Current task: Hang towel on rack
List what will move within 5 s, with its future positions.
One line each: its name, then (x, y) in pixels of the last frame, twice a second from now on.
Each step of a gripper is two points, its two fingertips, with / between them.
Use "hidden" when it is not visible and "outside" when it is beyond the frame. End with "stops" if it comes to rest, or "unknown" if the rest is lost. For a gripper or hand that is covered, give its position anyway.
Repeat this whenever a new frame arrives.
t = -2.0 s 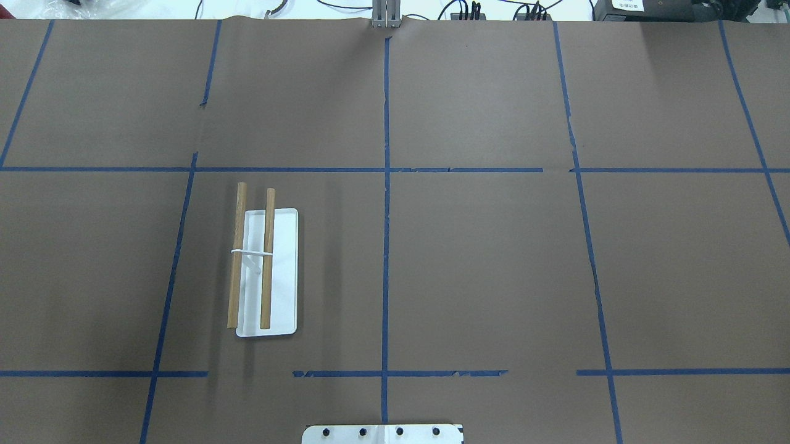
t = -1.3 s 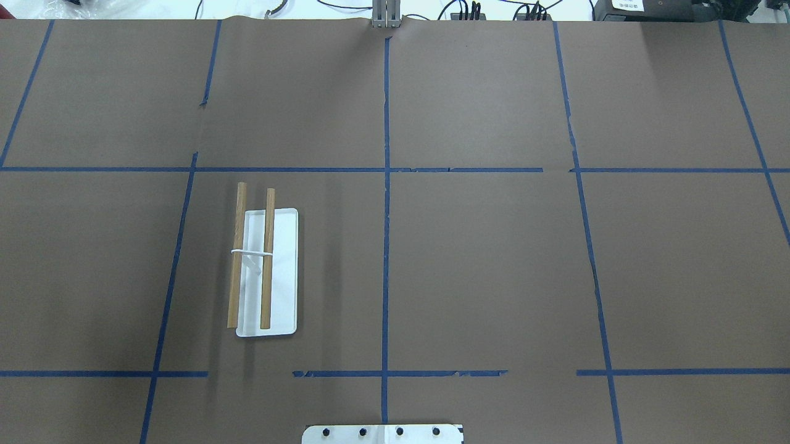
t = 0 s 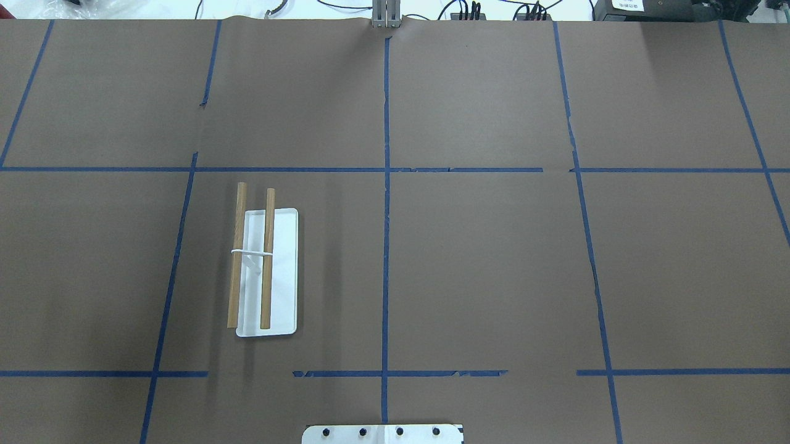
purple towel: hidden hidden hidden hidden hidden hidden hidden (773, 207) (645, 153) (518, 153) (436, 165)
robot's left gripper: outside outside outside outside outside outside outside outside outside (60, 74)/(102, 66) (236, 123)/(272, 96)
robot's right gripper: outside outside outside outside outside outside outside outside (692, 111)/(692, 111) (541, 110)/(542, 109) (455, 123)/(456, 122)

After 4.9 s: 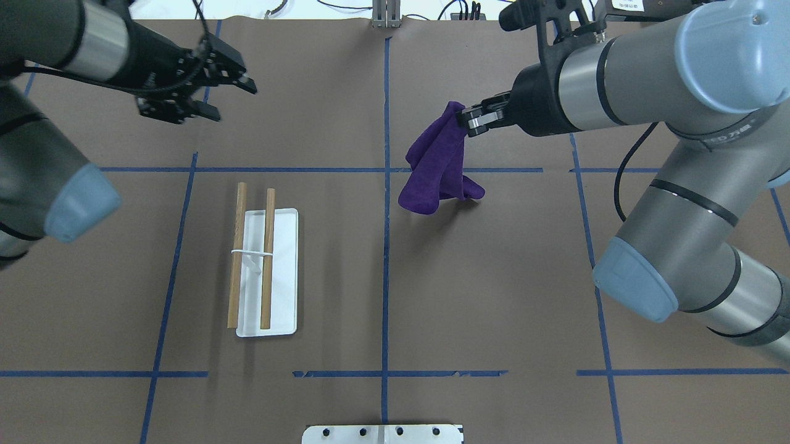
purple towel: (438, 163) (421, 179) (412, 189) (405, 197) (398, 205) (398, 208) (389, 221) (345, 222) (292, 226) (268, 234) (254, 240)
robot's left gripper: (217, 115)/(253, 89) (318, 156)/(348, 128) (354, 171)/(386, 143) (369, 177)/(401, 150) (375, 183)/(402, 160) (389, 181)/(394, 176) (390, 180)/(391, 179) (347, 183)/(348, 182) (280, 193)/(281, 192) (229, 217)/(230, 216) (199, 230)/(200, 230)
robot's right gripper: (461, 121)/(462, 120) (427, 134)/(428, 133) (414, 144)/(415, 143) (406, 153)/(407, 152) (400, 158)/(401, 157) (401, 159)/(401, 158) (392, 192)/(406, 176) (445, 202)/(487, 171) (560, 169)/(601, 143) (689, 167)/(727, 134) (780, 170)/outside

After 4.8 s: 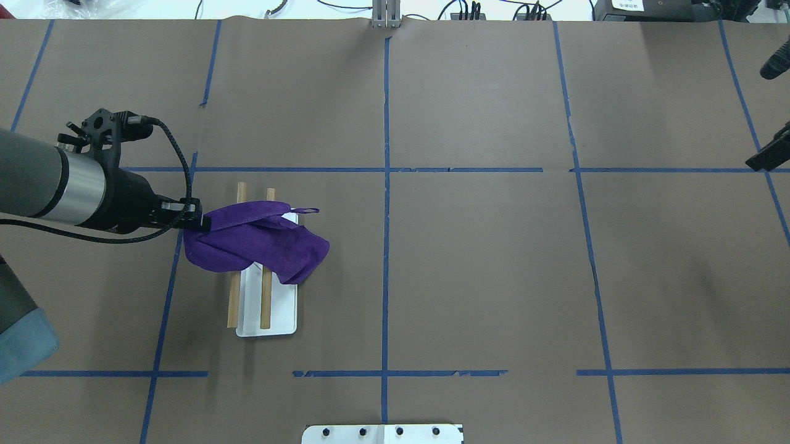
robot's left gripper: (209, 225)/(210, 225) (192, 231)/(193, 231) (185, 227)/(187, 228) (163, 222)/(189, 228) (34, 204)/(73, 222) outside outside outside outside stops
robot's right gripper: (752, 168)/(789, 133) outside outside outside outside outside outside outside stops

